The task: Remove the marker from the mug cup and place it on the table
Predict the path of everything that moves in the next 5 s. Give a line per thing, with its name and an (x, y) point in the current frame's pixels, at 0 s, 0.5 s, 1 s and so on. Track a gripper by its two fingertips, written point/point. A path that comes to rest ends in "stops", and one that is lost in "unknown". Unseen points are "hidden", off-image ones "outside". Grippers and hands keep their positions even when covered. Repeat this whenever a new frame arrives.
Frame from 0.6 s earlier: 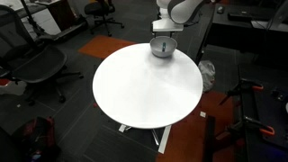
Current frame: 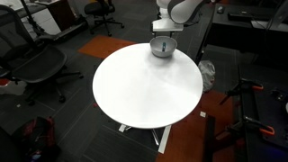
teal and black marker: (164, 47) (164, 47) (164, 47) (164, 47) (164, 47) (164, 47) (164, 47) (163, 47) (162, 46) (162, 42) (158, 44)
gripper: (170, 36)/(156, 36) (170, 36)/(156, 36) (170, 37)/(156, 38) (171, 40)/(157, 40) (171, 41)/(157, 42) (170, 44)/(157, 45) (167, 47)/(161, 47) (165, 47)/(162, 47) (164, 42)/(161, 42) (164, 35)/(161, 35) (158, 35)/(154, 35)

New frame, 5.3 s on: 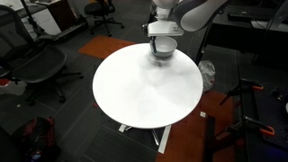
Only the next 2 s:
teal and black marker: (154, 46) (151, 58) (149, 68) (148, 75) (148, 77)
gripper: (153, 38)/(150, 38) (147, 49)/(144, 49) (147, 61)/(144, 62) (144, 67)/(141, 68) (147, 63)/(138, 66)

